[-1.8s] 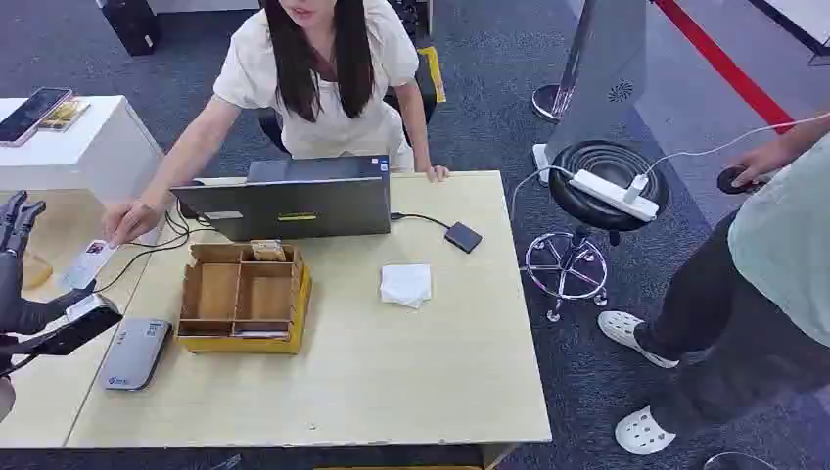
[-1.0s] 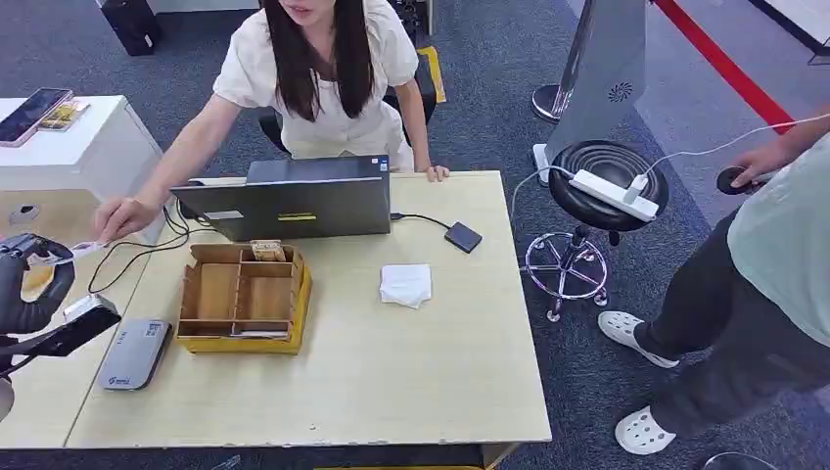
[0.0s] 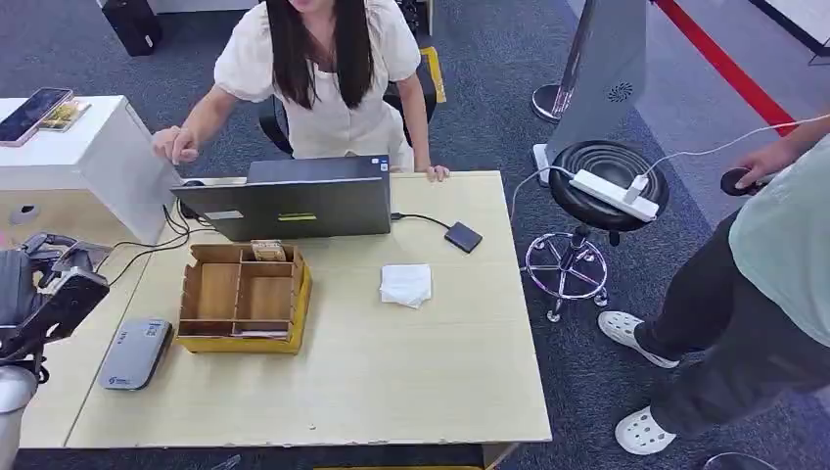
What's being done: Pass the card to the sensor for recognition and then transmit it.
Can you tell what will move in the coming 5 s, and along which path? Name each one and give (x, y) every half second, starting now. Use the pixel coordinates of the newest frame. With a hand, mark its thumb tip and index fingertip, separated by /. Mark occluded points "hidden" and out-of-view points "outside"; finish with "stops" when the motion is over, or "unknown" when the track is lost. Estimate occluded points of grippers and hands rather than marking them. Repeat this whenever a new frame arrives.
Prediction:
white ID card: (80, 257) (93, 266) (105, 275) (92, 304) (78, 334) (75, 348) (80, 351) (84, 368) (87, 389) (73, 384) (69, 359)
robot hand: (80, 261)/(74, 247) (89, 266)/(81, 259) (97, 270)/(88, 271) (84, 299)/(75, 301) (71, 328)/(62, 331) (68, 342)/(58, 344) (72, 346)/(59, 345) (77, 362)/(64, 360) (83, 381)/(69, 379) (67, 376)/(50, 373) (59, 350)/(40, 347)
seated woman's left hand (as seen in the image): (175, 161)/(160, 157) (215, 154)/(200, 153) (254, 148)/(241, 148) (254, 147)/(241, 148) (254, 147)/(241, 148) (254, 145)/(241, 147) stops

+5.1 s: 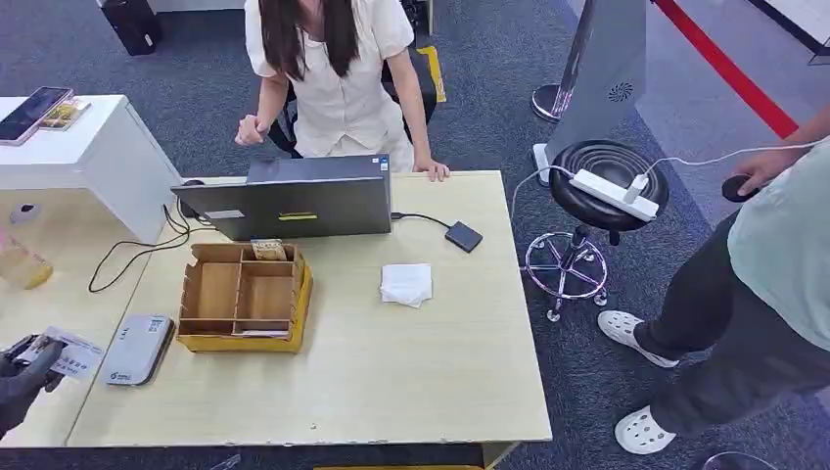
white ID card: (69, 353) (88, 347) (107, 341) (119, 335) (120, 328) (122, 323) (124, 321) (126, 322) (131, 325) (132, 320) (112, 308)
black VR controller: hidden hidden hidden (796, 295) (793, 315) (789, 333) (784, 346) (782, 357) (781, 362) hidden hidden
robot hand: (58, 344)/(39, 341) (78, 340)/(60, 337) (97, 335)/(81, 333) (110, 329)/(95, 328) (113, 321)/(99, 321) (116, 316)/(103, 316) (120, 316)/(109, 314) (125, 316)/(113, 313) (128, 317)/(118, 314) (128, 313)/(117, 312) (105, 301)/(89, 302)
standing person's right hand (as seen in the image): outside outside outside (798, 267)/(766, 323) (790, 286)/(764, 342) (780, 303)/(759, 357) (769, 317)/(752, 368) (762, 328)/(751, 378) (759, 335)/(750, 386) outside outside

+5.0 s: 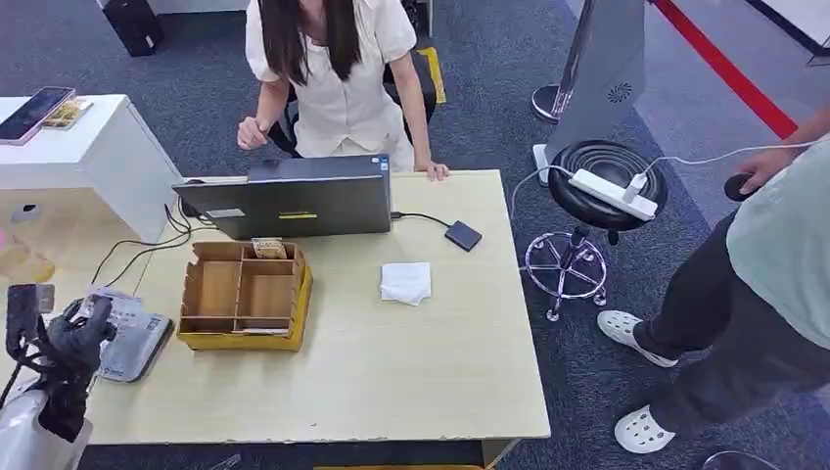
white ID card: (112, 308) (67, 244) (140, 183) (156, 156) (165, 106) (108, 71) (80, 103) (82, 108) stops
robot hand: (105, 301)/(89, 302) (56, 240)/(39, 243) (126, 177)/(114, 171) (149, 154)/(137, 148) (158, 138)/(139, 128) (137, 126)/(102, 112) (109, 127)/(1, 78) (104, 175)/(31, 91) (74, 215)/(52, 123) (29, 241)/(55, 150) (32, 275)/(62, 184)
seated woman's left hand (as seen in the image): (257, 143)/(244, 145) (248, 143)/(235, 145) (178, 139)/(165, 143) (179, 142)/(167, 137) (177, 106)/(165, 104) (115, 61)/(110, 65) (89, 86)/(79, 86) (84, 91)/(73, 90) (85, 96)/(68, 93) (86, 94)/(69, 90) (88, 83)/(75, 82)

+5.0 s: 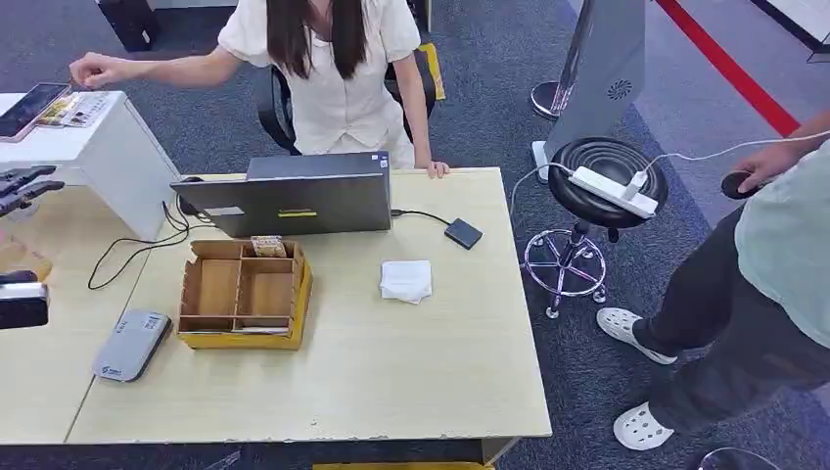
yellow printed card: hidden hidden hidden hidden hidden hidden hidden (209, 322) (206, 316) (190, 284) (144, 209)
robot hand: (32, 275)/(62, 184) (66, 352)/(108, 264) (112, 377)/(149, 293) (154, 368)/(178, 287) (197, 359)/(208, 280) (212, 349)/(217, 284) (208, 338)/(214, 294) (205, 328)/(210, 305) (200, 317)/(204, 302) (177, 286)/(181, 272) (121, 212)/(124, 198)
seated woman's left hand (as seen in the image): (88, 83)/(75, 82) (140, 91)/(121, 88) (145, 106)/(114, 86) (144, 109)/(114, 87) (143, 111)/(114, 88) (142, 112)/(114, 88) (142, 112)/(113, 88) (142, 112)/(113, 88) (141, 112)/(113, 88) (142, 110)/(112, 88) (143, 99)/(121, 89)

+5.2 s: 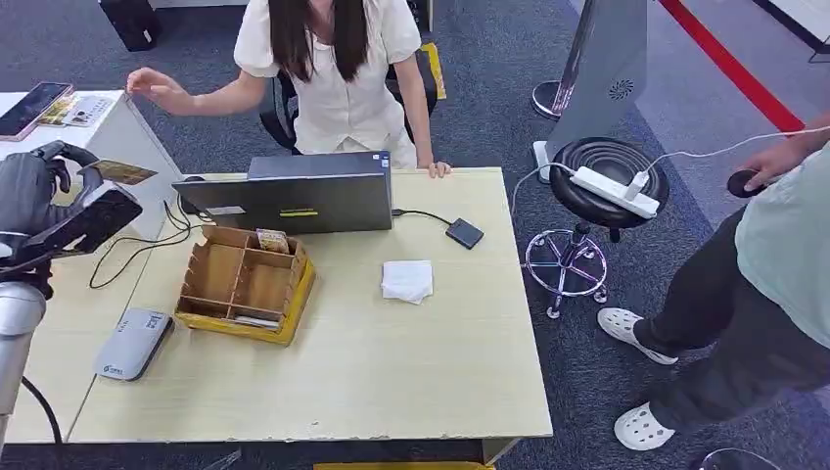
yellow printed card: (119, 171) (136, 142) (160, 116) (226, 103) (319, 105) (315, 103) (162, 67) (112, 61) (171, 113) (205, 237) (198, 299)
robot hand: (93, 174)/(95, 161) (113, 148)/(114, 134) (134, 139)/(126, 110) (127, 145)/(82, 87) (106, 153)/(18, 71) outside outside outside outside outside outside
seated woman's left hand (as seen in the image): (144, 92)/(127, 90) (150, 117)/(145, 123) (159, 121)/(154, 128) (216, 111)/(210, 116) (313, 104)/(309, 110) (310, 100)/(306, 108) (162, 60)/(152, 61) (117, 55)/(106, 49) (159, 101)/(149, 104) (189, 225)/(178, 230) (194, 305)/(184, 310)
seated woman's right hand (as seen in the image): (423, 169)/(434, 177) (422, 169)/(434, 177) (421, 167)/(434, 175) (386, 138)/(393, 149) (328, 92)/(323, 106) (323, 96)/(319, 105) (388, 112)/(385, 126) (416, 165)/(428, 179) (409, 184)/(419, 198) stops

